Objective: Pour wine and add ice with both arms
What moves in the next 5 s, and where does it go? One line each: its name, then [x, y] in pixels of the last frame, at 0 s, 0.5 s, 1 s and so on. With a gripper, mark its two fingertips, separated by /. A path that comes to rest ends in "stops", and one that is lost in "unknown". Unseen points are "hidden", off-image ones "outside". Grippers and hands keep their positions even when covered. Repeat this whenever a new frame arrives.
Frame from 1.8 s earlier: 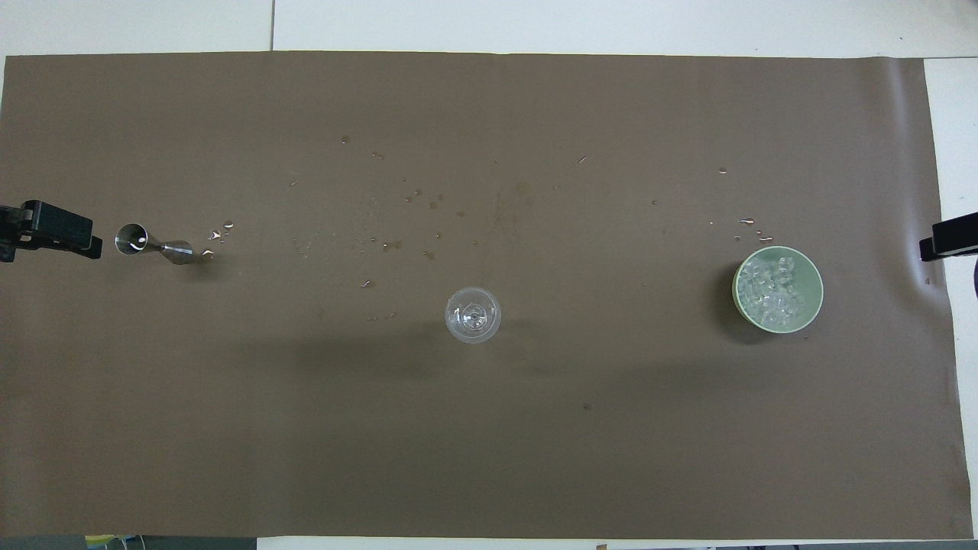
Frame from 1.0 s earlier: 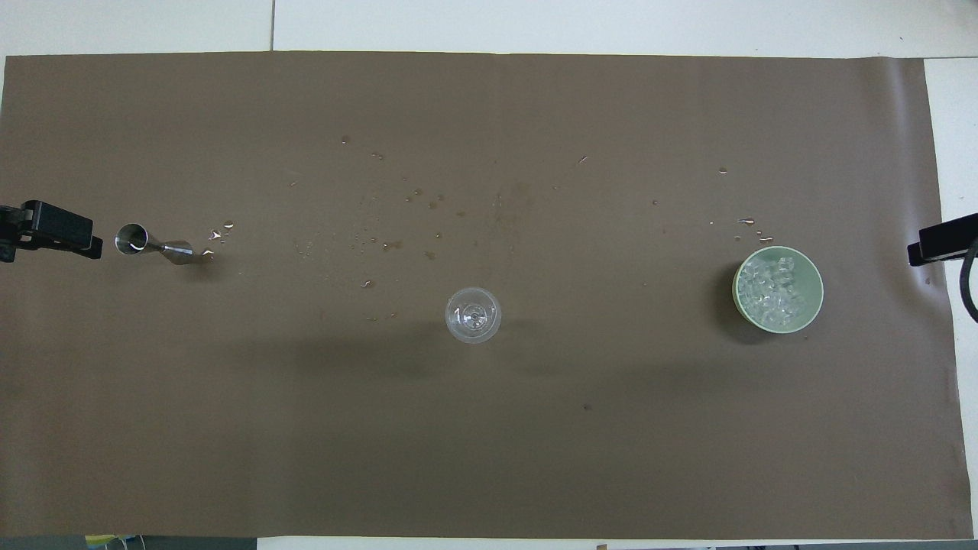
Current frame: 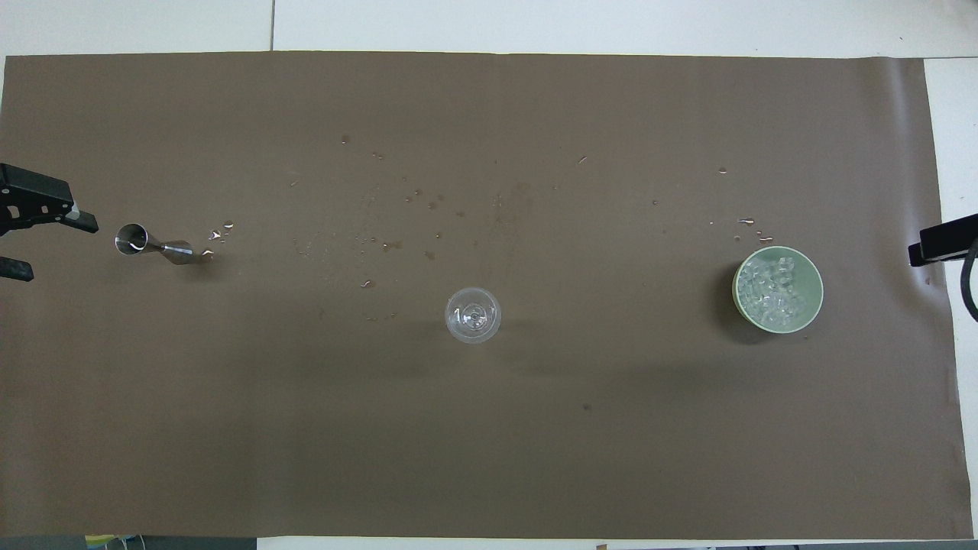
steel jigger: [154, 244] [154, 244] [154, 244] [154, 244] [154, 244] [154, 244] [152, 241] [149, 238] [149, 234] [243, 252] [356, 278]
robot's left gripper: [88, 222]/[31, 270] [67, 174]/[46, 242] [82, 182]/[75, 240] [115, 213]/[119, 264] [136, 217]/[145, 270] [144, 220]/[161, 268] [157, 225]/[170, 257] [161, 232]/[166, 243] [167, 225]/[170, 239] [255, 248]/[255, 264] [370, 270]/[368, 286]

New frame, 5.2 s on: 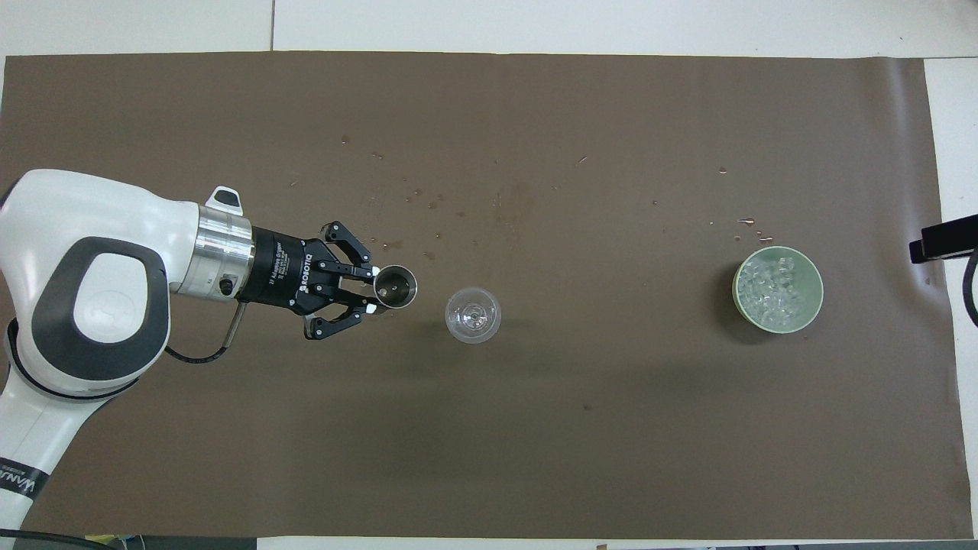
steel jigger: [394, 287] [433, 303] [446, 303] [447, 305] hidden hidden hidden [390, 263] [310, 240] [209, 225] [174, 238]
robot's left gripper: [391, 282]/[389, 298] [416, 295]/[414, 311] [418, 288]/[416, 304] [414, 286]/[411, 301] [420, 283]/[414, 298] [427, 281]/[421, 295] [423, 275]/[417, 289] [390, 260]/[386, 275] [306, 227]/[305, 243] [213, 220]/[216, 234] [189, 232]/[192, 245]
robot's right gripper: outside/[918, 250] [929, 237]/[853, 239] [841, 261]/[780, 262] [800, 273]/[749, 279] [802, 281]/[759, 288] [792, 282]/[758, 288] [790, 285]/[757, 292] [786, 290]/[756, 296] stops

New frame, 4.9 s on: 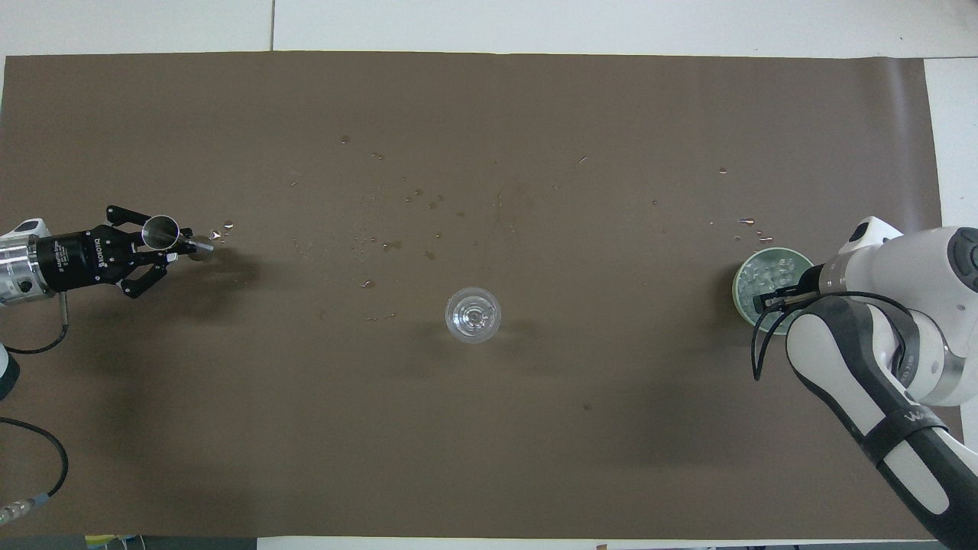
robot's left gripper: [190, 232]/[193, 245] [189, 234]/[193, 246] [194, 245]/[198, 256] [188, 235]/[198, 266] [146, 218]/[160, 273] [103, 216]/[98, 276] [131, 207]/[94, 260] [134, 220]/[69, 247] [111, 236]/[35, 247] [110, 261]/[26, 266] [105, 260]/[22, 263]
robot's right gripper: [783, 296]/[757, 302] [782, 298]/[759, 302] [781, 298]/[761, 302] [777, 299]/[764, 301] [779, 289]/[767, 292] [786, 248]/[771, 250] [614, 247]/[597, 248] [472, 313]/[454, 314] [485, 313]/[468, 314] [482, 311]/[466, 312] [486, 309]/[460, 310]

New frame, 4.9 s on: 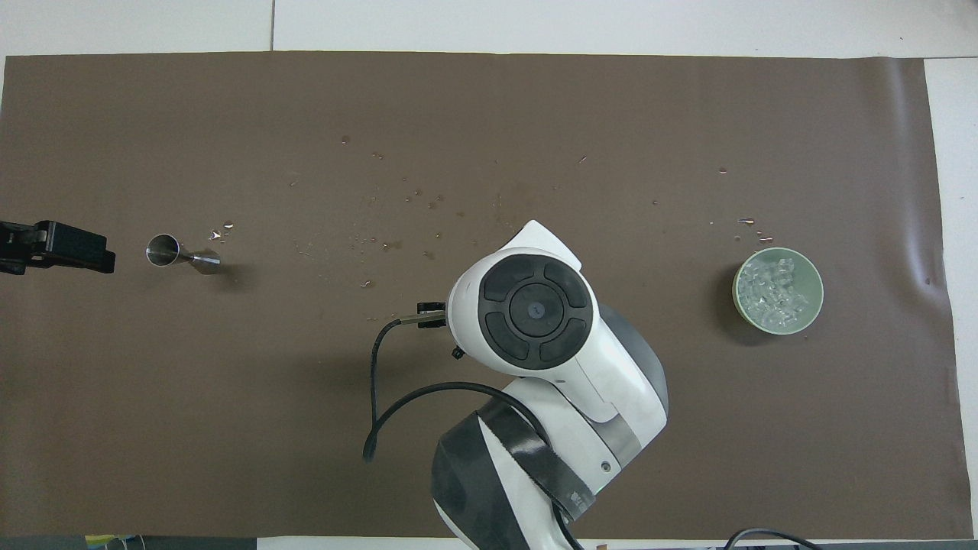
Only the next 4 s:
robot's right gripper: [486, 309]/[460, 311] [503, 287]/[471, 289] [639, 240]/[568, 241] [831, 221]/[748, 214] [931, 231]/[847, 231] [939, 242]/[855, 244] [963, 247]/[878, 246] [975, 252]/[887, 250] unknown

